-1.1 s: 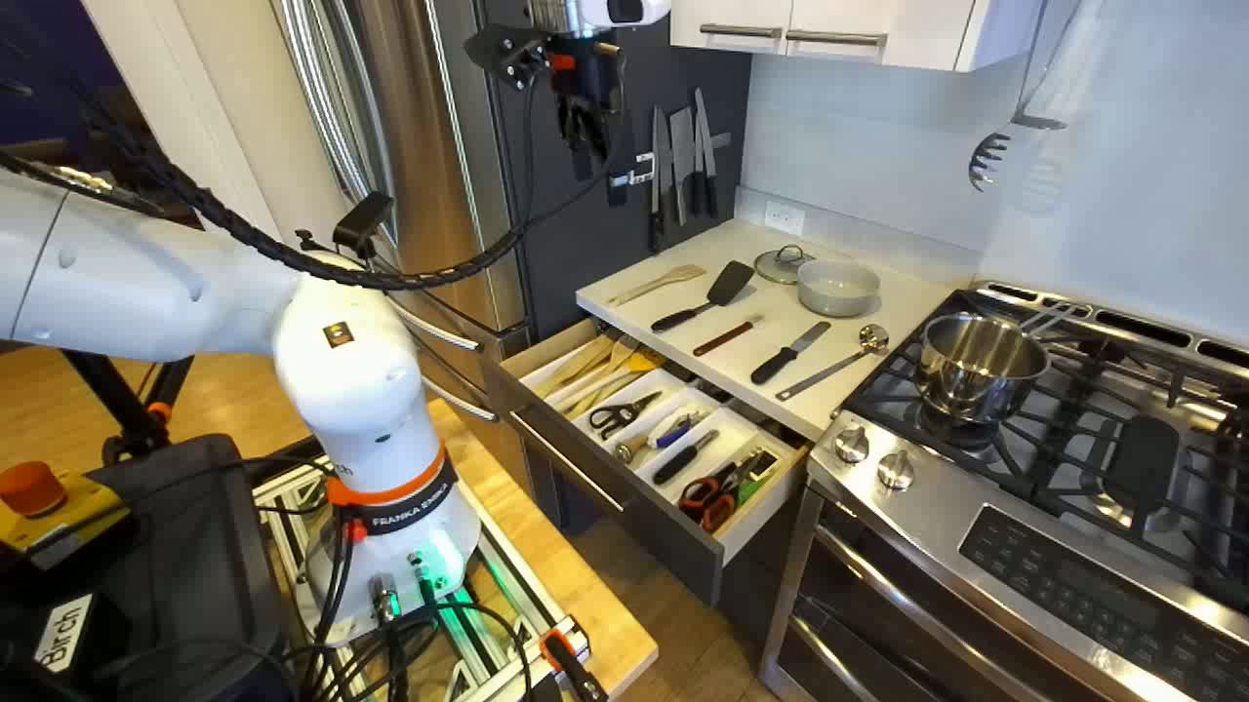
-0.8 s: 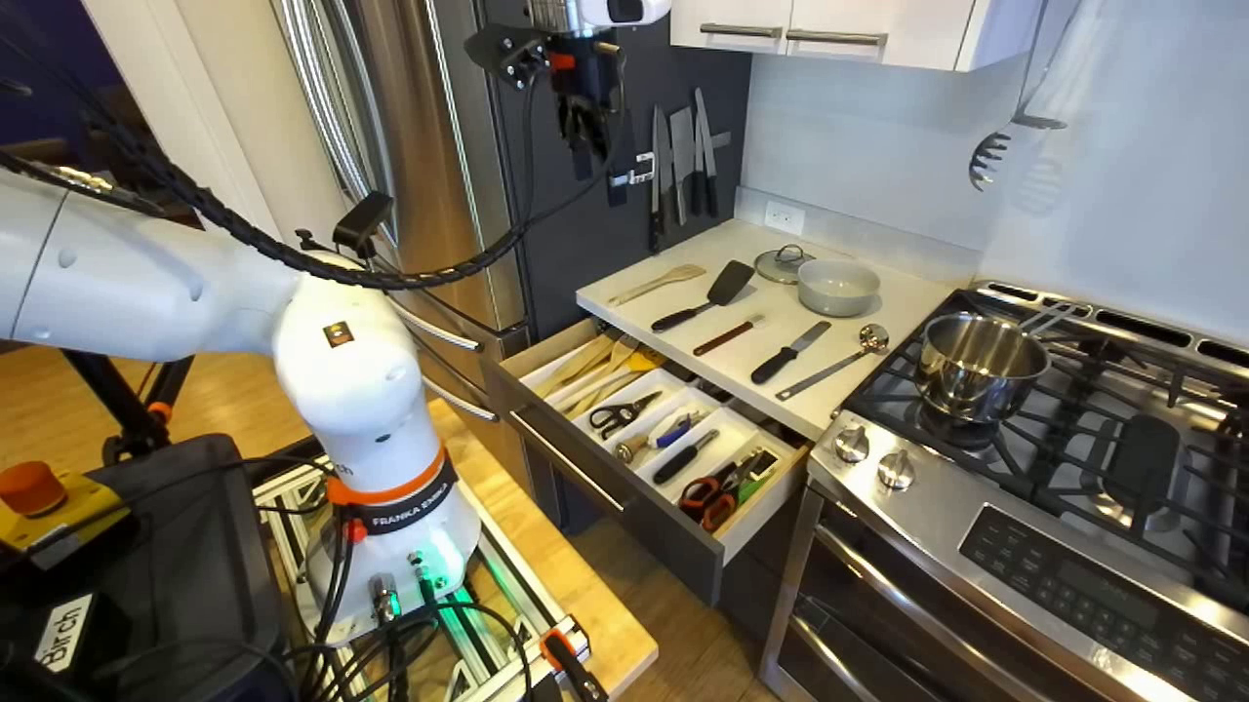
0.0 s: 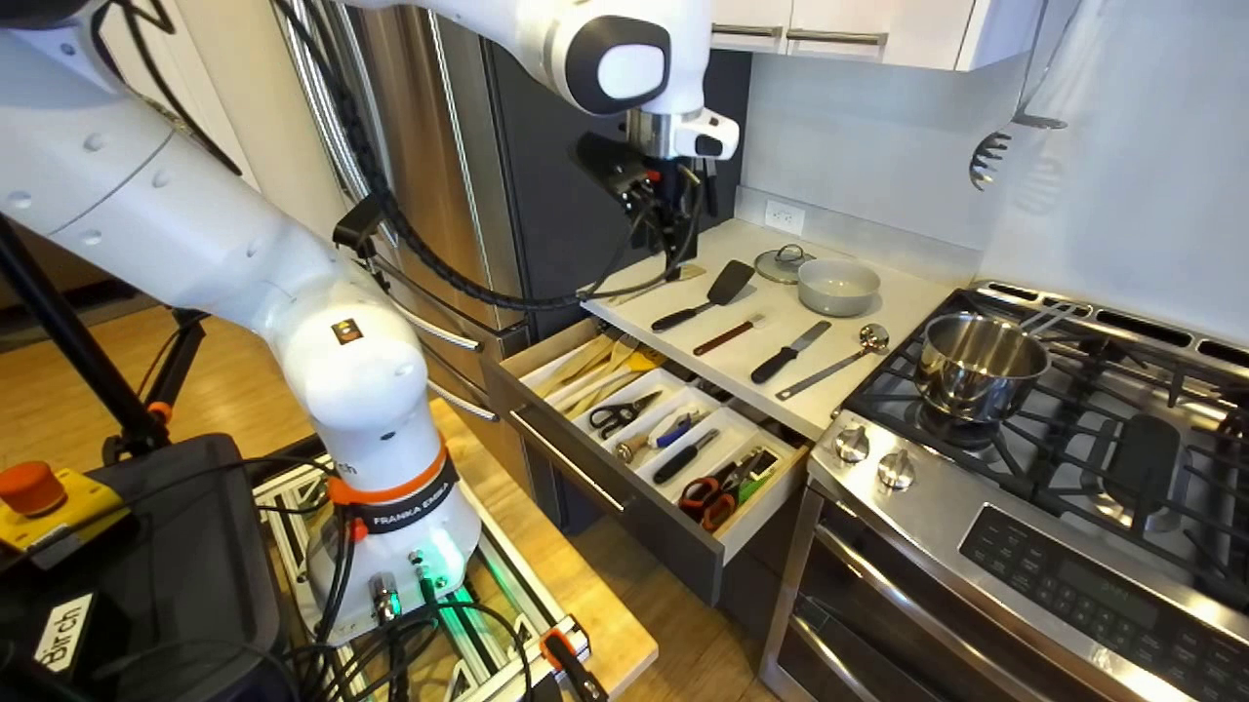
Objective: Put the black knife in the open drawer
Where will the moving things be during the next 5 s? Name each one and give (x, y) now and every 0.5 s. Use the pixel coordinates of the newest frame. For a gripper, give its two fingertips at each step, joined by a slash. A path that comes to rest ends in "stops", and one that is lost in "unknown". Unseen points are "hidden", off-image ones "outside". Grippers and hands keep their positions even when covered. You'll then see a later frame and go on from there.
black-handled knife: (788, 353) (788, 353) (788, 353) (788, 353) (788, 353) (788, 353) (788, 353) (784, 346) (755, 323) (681, 316) (626, 357)
gripper: (673, 277)/(640, 248) (683, 358)/(655, 324) (703, 349)/(673, 319) (788, 356)/(749, 334) (804, 371)/(768, 349) (797, 367)/(763, 348) (788, 370)/(763, 357) (783, 370)/(770, 364) (756, 336)/(742, 330) (681, 322)/(665, 317) (621, 370)/(602, 364)

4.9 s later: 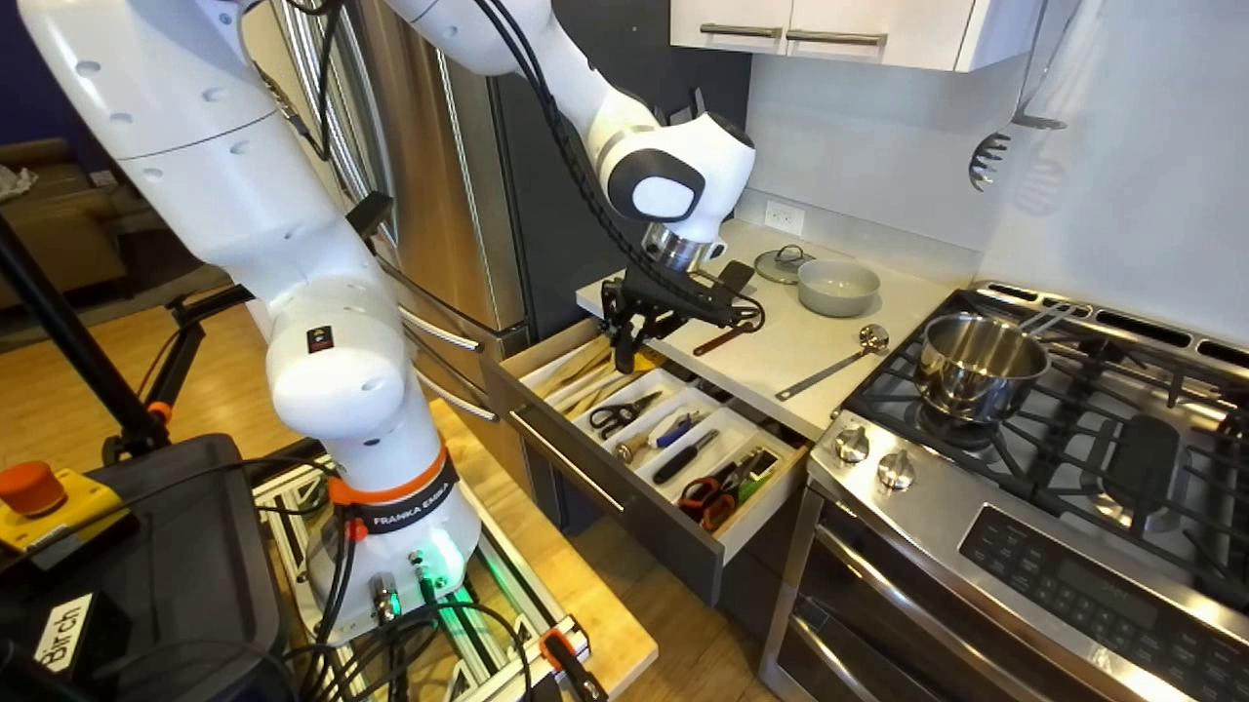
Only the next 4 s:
black-handled knife: (630, 337) (623, 401) (644, 418) (662, 426) (679, 434) (694, 441) (699, 443) (700, 449) (697, 454)
gripper: (633, 351)/(615, 346) (622, 417)/(602, 409) (642, 448)/(623, 439) (666, 457)/(651, 448) (675, 459)/(663, 451) (683, 454)/(670, 447) (695, 457)/(682, 452) (695, 460)/(682, 455) (706, 453)/(676, 444)

